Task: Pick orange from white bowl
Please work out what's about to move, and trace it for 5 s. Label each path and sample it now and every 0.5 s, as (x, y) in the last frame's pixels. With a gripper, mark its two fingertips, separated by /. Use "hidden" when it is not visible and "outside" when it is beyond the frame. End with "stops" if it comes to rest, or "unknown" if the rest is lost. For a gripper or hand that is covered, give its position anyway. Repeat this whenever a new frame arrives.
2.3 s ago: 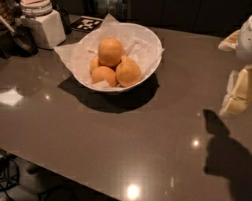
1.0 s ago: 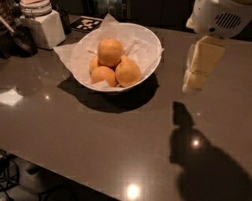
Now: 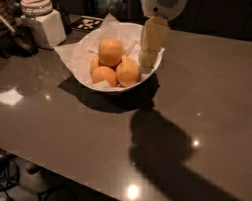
robot gripper: (145, 71)/(150, 16) (137, 66)/(144, 14) (126, 62)/(135, 12) (115, 53)/(127, 9) (110, 50)/(123, 14) (111, 51)/(123, 22) (110, 55)/(122, 30) (105, 59)/(119, 37) (103, 61)/(117, 41) (105, 60)/(116, 45) (106, 59)/(116, 47)

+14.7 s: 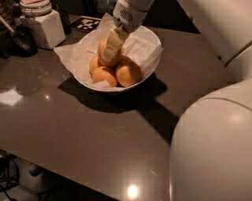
orange: (110, 52) (110, 52) (110, 52) (110, 52) (110, 52) (110, 52) (109, 52) (109, 50) (107, 45) (105, 42) (103, 39)
robot gripper: (106, 59)/(117, 46) (104, 60)/(118, 44) (102, 60)/(119, 42) (103, 61)/(119, 43) (103, 61)/(117, 45) (104, 60)/(116, 47) (105, 60)/(114, 48) (104, 58)/(114, 46) (102, 52)/(112, 40) (100, 50)/(110, 37) (99, 48)/(108, 34)

